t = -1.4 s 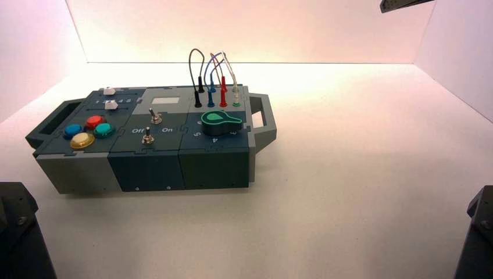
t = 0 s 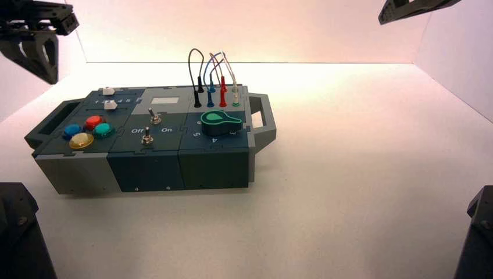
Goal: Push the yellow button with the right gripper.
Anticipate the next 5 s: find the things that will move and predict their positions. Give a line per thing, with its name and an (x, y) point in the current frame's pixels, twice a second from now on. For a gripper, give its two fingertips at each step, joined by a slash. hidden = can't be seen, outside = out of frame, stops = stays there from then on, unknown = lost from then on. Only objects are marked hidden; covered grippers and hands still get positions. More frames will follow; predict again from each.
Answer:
control box with buttons: (152, 137) (152, 137) (152, 137) (153, 137) (182, 136) (231, 143) (273, 154) stops
left gripper: (52, 84)/(56, 83) (11, 81)/(16, 80) (26, 120)/(32, 119) (39, 126)/(44, 125) (70, 122)/(75, 122) (119, 118)/(123, 118) (153, 120)/(157, 120) (152, 95)/(157, 95) (119, 38)/(123, 38) outside outside
right gripper: (381, 24)/(378, 19) (365, 49)/(363, 43) (367, 35)/(364, 29) (367, 36)/(365, 32) (367, 46)/(364, 41) (372, 55)/(369, 50) (381, 52)/(377, 47) (353, 61)/(349, 56) (296, 73)/(293, 69) (224, 106)/(227, 105) (191, 126)/(196, 125)

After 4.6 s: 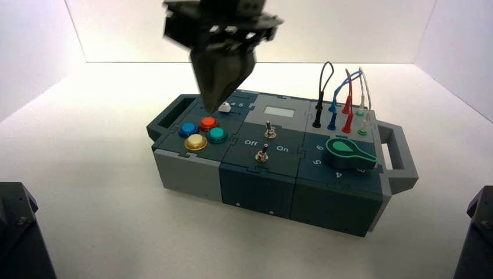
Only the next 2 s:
right gripper: (210, 113)/(214, 112) (186, 129)/(191, 129) (191, 148)/(195, 147) (189, 155)/(193, 154) (187, 137)/(192, 136)

